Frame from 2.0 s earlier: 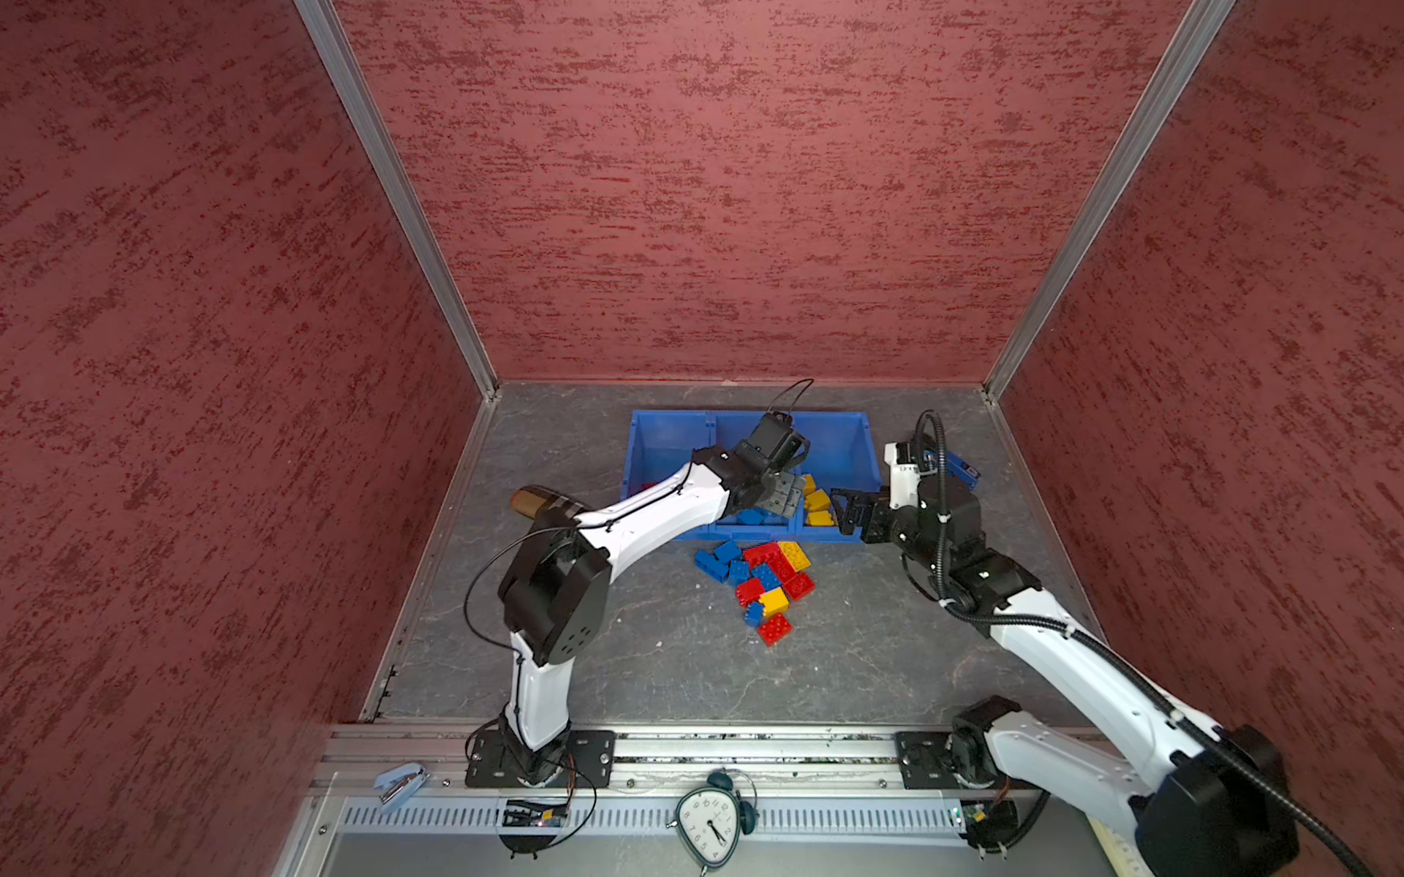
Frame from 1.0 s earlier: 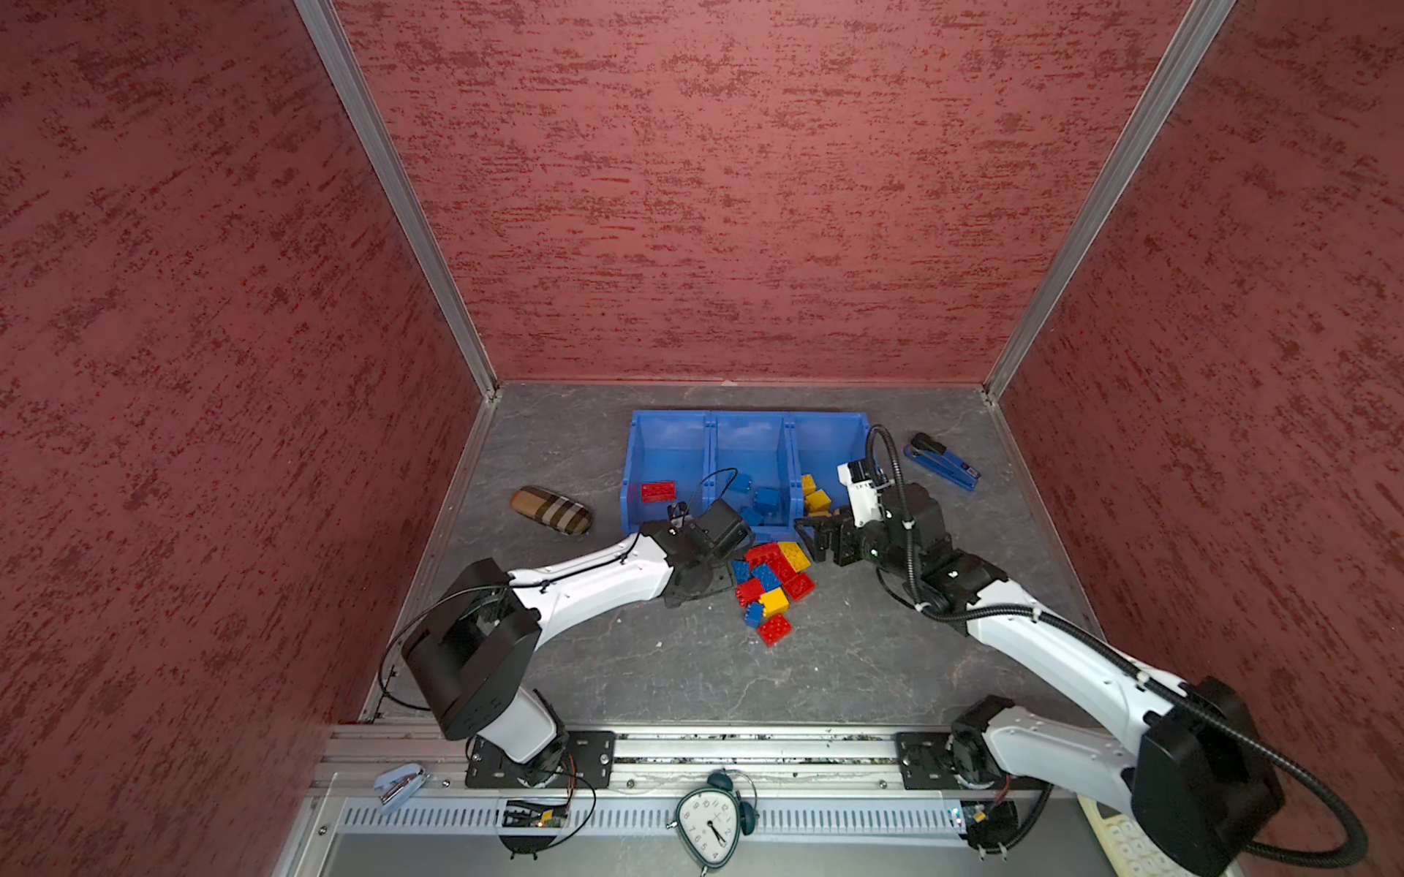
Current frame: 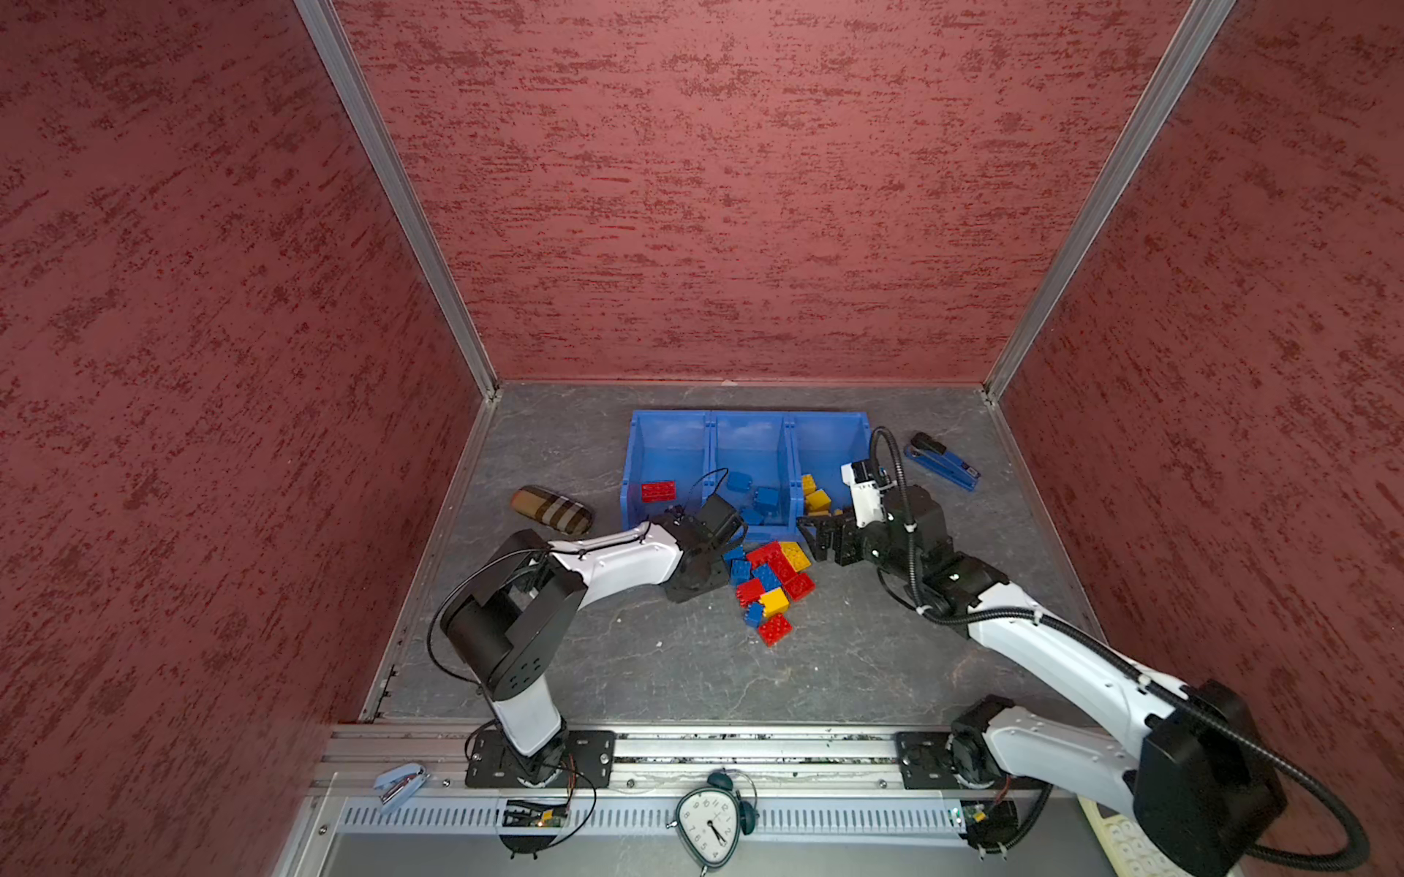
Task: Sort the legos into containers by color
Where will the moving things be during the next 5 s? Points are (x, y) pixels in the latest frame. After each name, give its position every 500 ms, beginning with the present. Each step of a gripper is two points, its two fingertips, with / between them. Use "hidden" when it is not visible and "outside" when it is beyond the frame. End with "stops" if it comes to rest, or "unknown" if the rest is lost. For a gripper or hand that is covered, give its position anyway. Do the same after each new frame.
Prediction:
robot's left gripper: (690, 587)/(712, 579) (688, 573)/(697, 571) (698, 563)/(710, 564) (732, 480)/(743, 481) (735, 471)/(773, 476) (704, 472)/(758, 476) (600, 527)/(653, 508) (606, 527)/(658, 507) (611, 532)/(663, 513) (627, 570)/(681, 560) (594, 578)/(643, 553)
robot's right gripper: (799, 520)/(843, 509) (799, 520)/(843, 509) (799, 518)/(843, 507) (804, 509)/(849, 500) (806, 518)/(851, 510) (790, 556)/(833, 537) (780, 613)/(816, 591) (762, 653)/(798, 626) (761, 643)/(794, 618) (767, 639)/(787, 622) (716, 543)/(737, 527)

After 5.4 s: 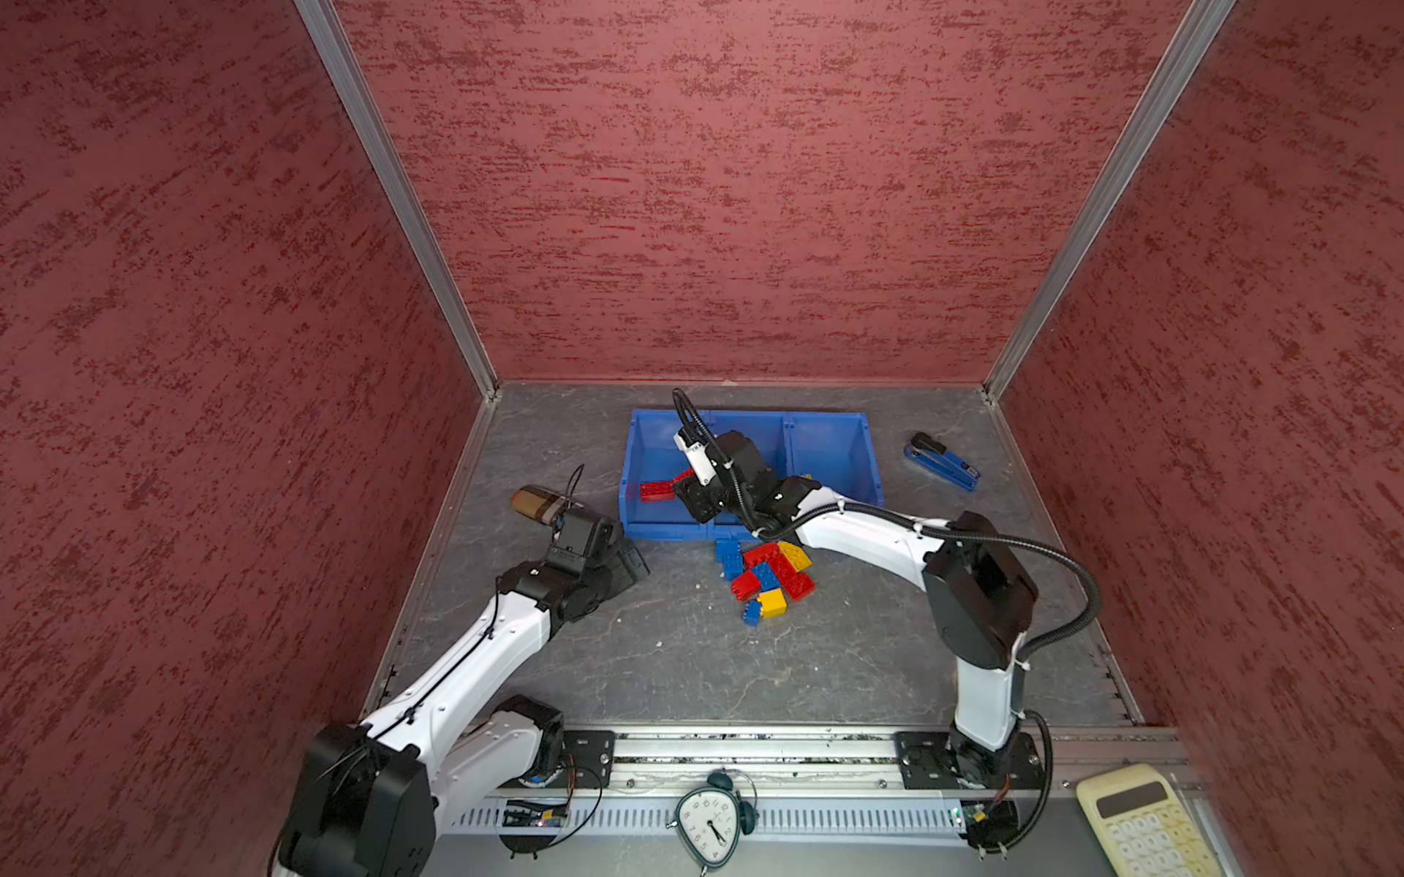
red lego brick: (682, 482) (671, 506) (669, 511) (669, 511) (669, 511) (669, 511) (669, 511) (669, 511) (669, 511) (669, 511) hidden
small blue lego brick: (750, 612) (750, 612) hidden hidden hidden hidden hidden (750, 454) stops
yellow lego brick: (772, 601) (772, 601) (772, 601) (772, 601) (772, 601) (772, 601) (772, 601) hidden (781, 570) hidden hidden
robot's left gripper: (593, 591)/(640, 562) (654, 585)/(706, 579) (737, 601)/(771, 615) (741, 615)/(763, 625) (736, 590)/(747, 595) (733, 458)/(745, 460) (719, 462)/(763, 466) (662, 470)/(717, 466) (637, 479)/(692, 468) (637, 483)/(692, 472) (627, 491)/(682, 481)
robot's right gripper: (676, 487)/(697, 473) (705, 501)/(747, 470) (806, 502)/(863, 493) (806, 504)/(862, 496) (790, 535)/(839, 518) (775, 615)/(809, 595) (761, 616)/(788, 599) (757, 613)/(780, 598) (771, 584)/(789, 570) (817, 491)/(839, 489) (815, 472)/(847, 471)

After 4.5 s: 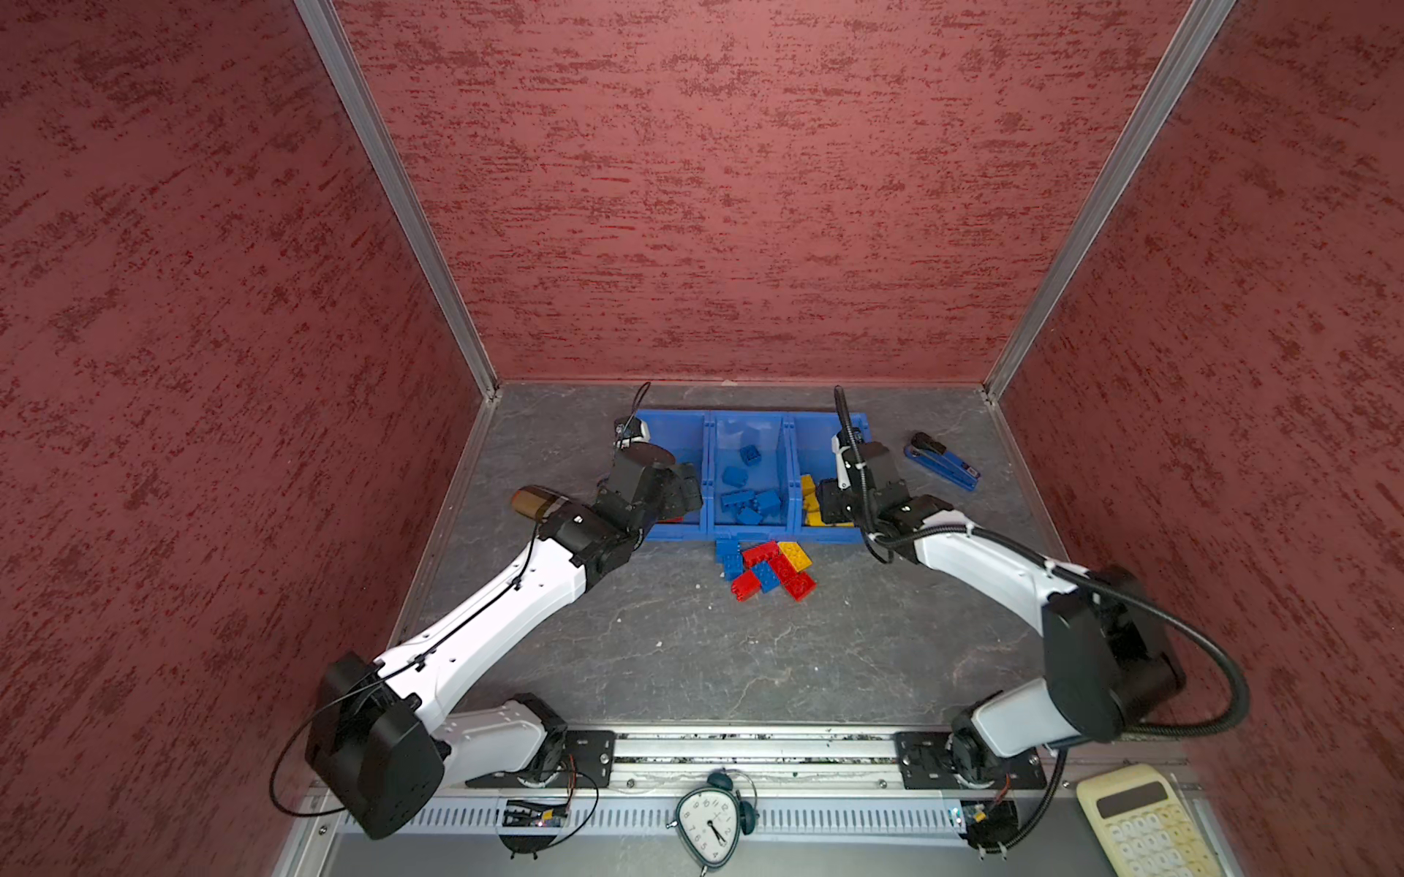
robot's left gripper: (637, 483)/(692, 472) (627, 491)/(682, 481) (641, 499)/(696, 492) (708, 571)/(760, 594) (729, 594)/(762, 612) (730, 596)/(758, 611) (736, 582)/(765, 597) (748, 587)/(770, 601) (738, 580)/(762, 593) (693, 487)/(719, 490) (677, 460)/(701, 459)
robot's right gripper: (817, 491)/(839, 489) (815, 472)/(847, 471) (832, 480)/(885, 479) (848, 510)/(898, 513) (847, 510)/(896, 515) (848, 509)/(897, 516) (848, 509)/(896, 516) (847, 510)/(895, 517) (843, 509)/(891, 514) (832, 506)/(877, 506) (835, 506)/(880, 507)

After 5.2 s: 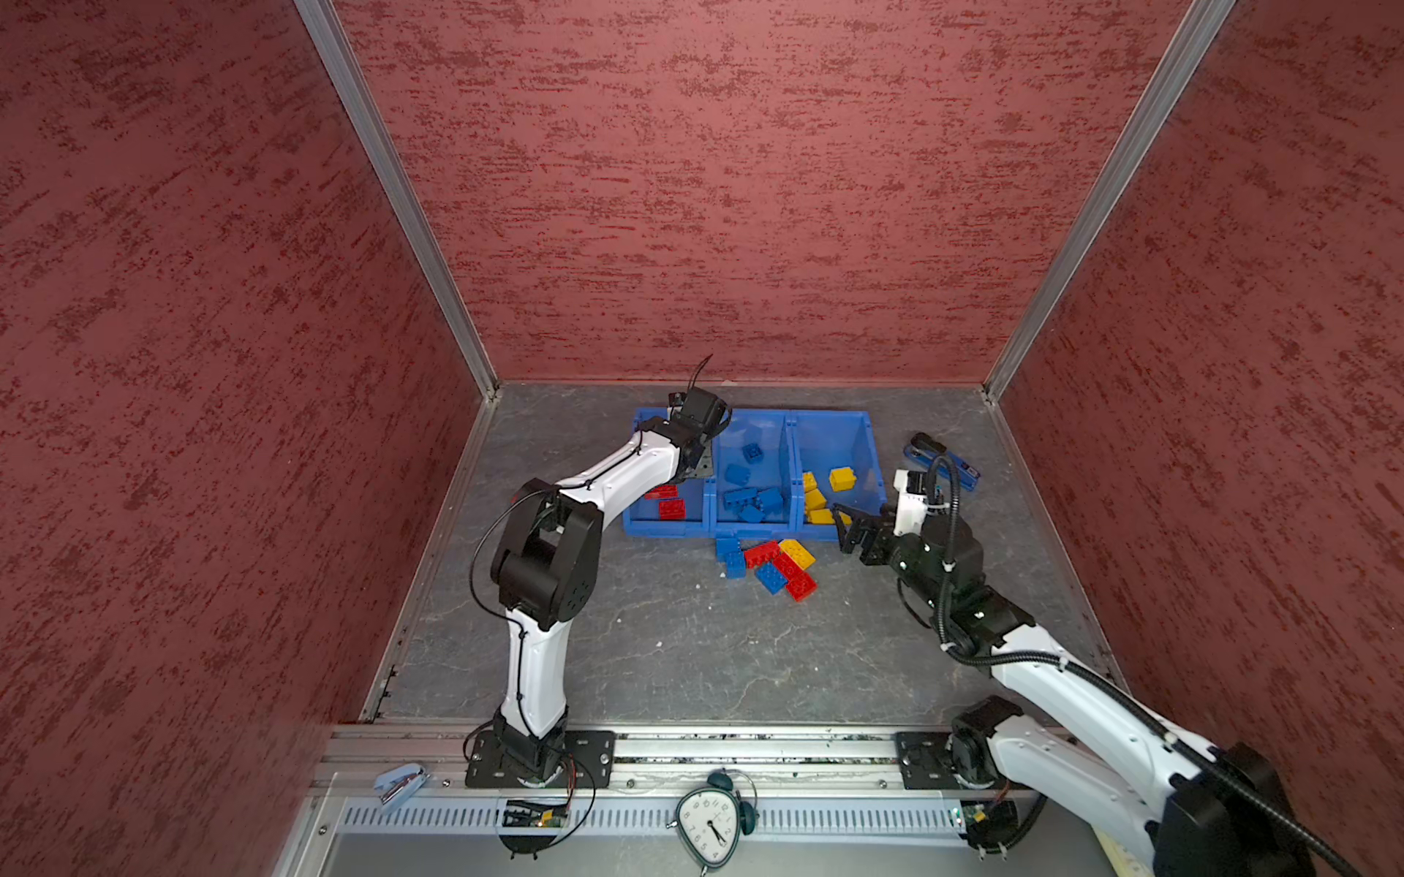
blue lego brick: (733, 566) (733, 566) (733, 566) hidden hidden hidden hidden hidden hidden hidden (768, 467)
robot's left gripper: (671, 464)/(694, 462) (659, 463)/(708, 459) (689, 500)/(745, 508) (722, 572)/(759, 578) (714, 568)/(740, 569) (721, 571)/(737, 572) (741, 545)/(757, 548) (762, 468)/(777, 471) (751, 476)/(779, 480) (743, 468)/(797, 477) (694, 478)/(750, 481)
robot's right gripper: (835, 506)/(880, 507) (832, 510)/(877, 511) (821, 520)/(864, 519) (818, 516)/(860, 515) (820, 512)/(862, 510) (820, 512)/(862, 511) (820, 512)/(862, 509) (823, 509)/(865, 509) (824, 511)/(866, 512) (807, 542)/(848, 537) (799, 565)/(821, 561)

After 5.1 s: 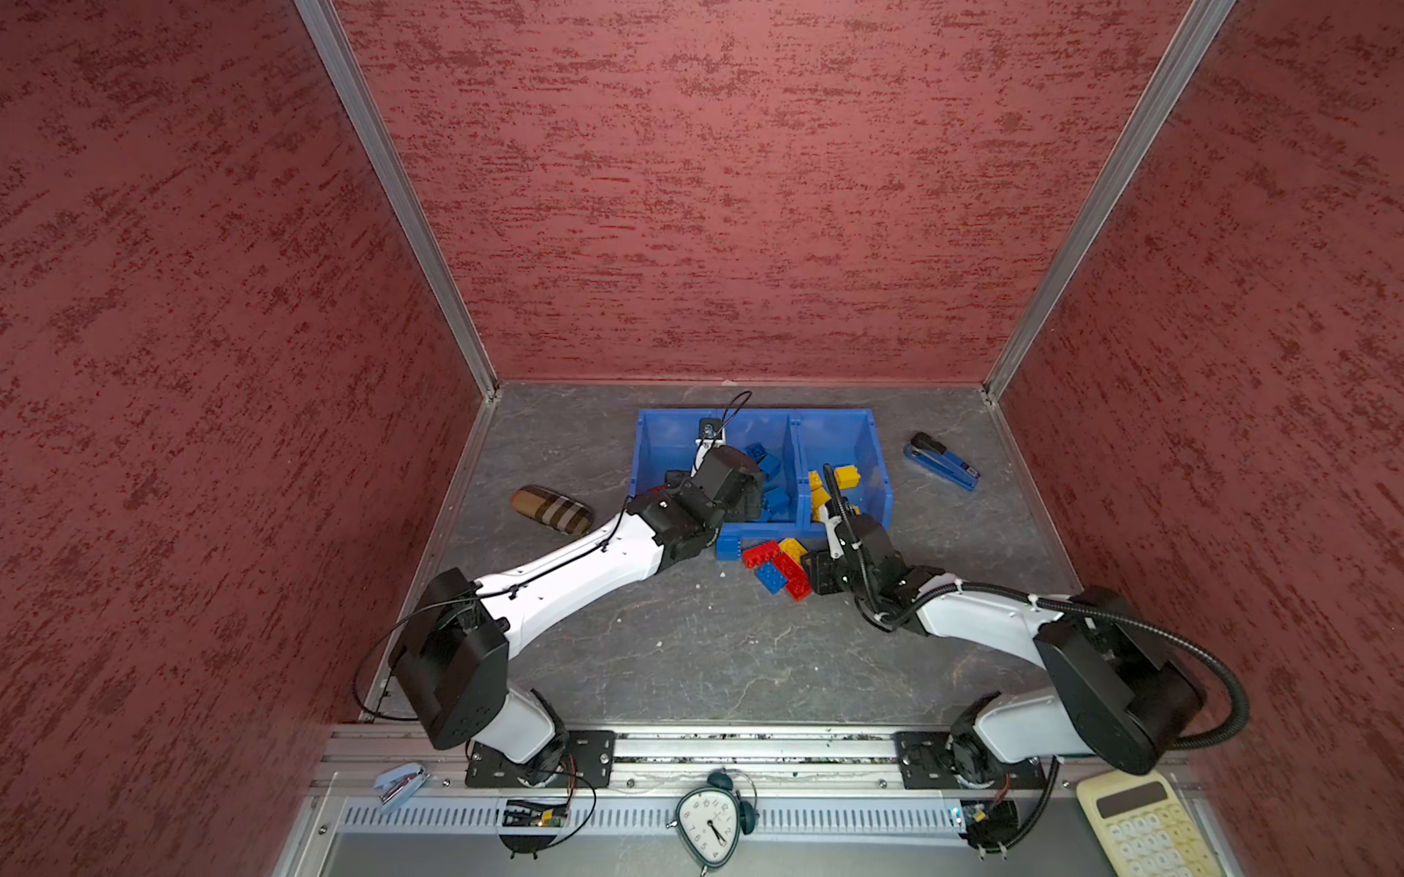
yellow lego brick: (796, 553) (791, 564) (783, 579) hidden hidden hidden hidden hidden hidden hidden (842, 500)
robot's left gripper: (692, 478)/(748, 480) (692, 478)/(748, 479) (688, 484)/(743, 486) (675, 489)/(731, 489) (671, 491)/(727, 490) (669, 492)/(724, 491) (668, 493)/(724, 492) (668, 492)/(723, 491) (659, 490)/(716, 486) (661, 526)/(717, 525) (711, 576)/(758, 594)
robot's right gripper: (802, 560)/(821, 557) (790, 574)/(803, 570) (774, 574)/(798, 566) (771, 591)/(803, 578) (779, 591)/(824, 571) (789, 576)/(838, 559) (794, 586)/(838, 574) (803, 576)/(836, 569) (820, 498)/(854, 495) (817, 501)/(862, 498) (831, 483)/(883, 482)

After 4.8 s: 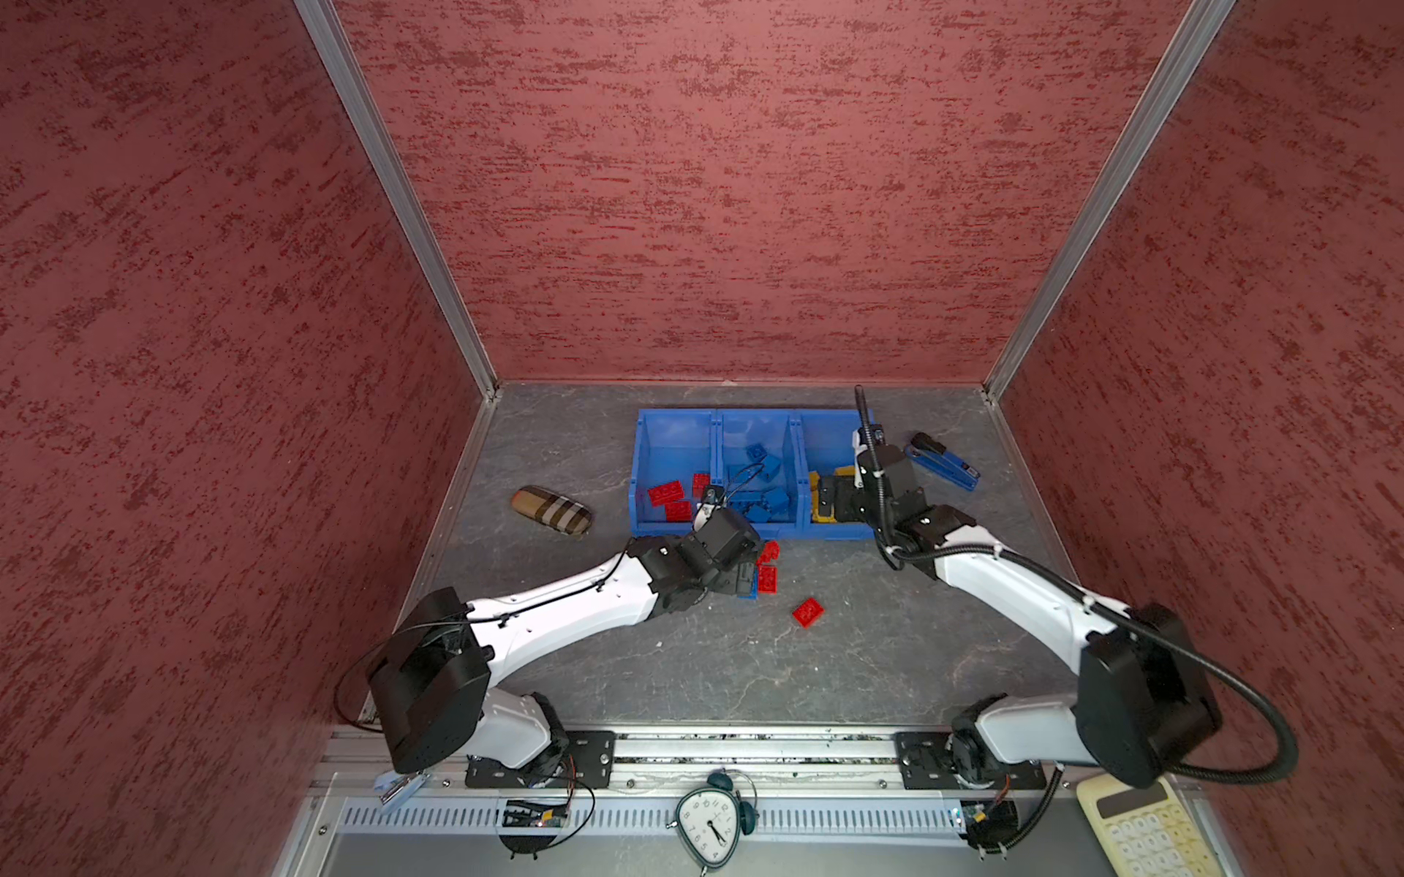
blue lego brick: (748, 583) hidden hidden hidden hidden hidden hidden (737, 460) stops
robot's left gripper: (688, 551)/(743, 561) (725, 603)/(757, 619) (732, 589)/(760, 600) (737, 591)/(752, 597) (753, 534)/(769, 541) (751, 463)/(767, 468) (733, 441)/(779, 456) (746, 502)/(797, 523) (704, 566)/(742, 565) (712, 552)/(742, 549) (718, 544)/(747, 542)
robot's right gripper: (821, 483)/(873, 482) (837, 486)/(888, 488) (836, 482)/(888, 485) (836, 481)/(887, 484) (834, 478)/(883, 481) (831, 478)/(879, 481) (840, 484)/(888, 491) (839, 484)/(887, 491) (809, 506)/(853, 501) (792, 520)/(828, 506) (792, 519)/(827, 504)

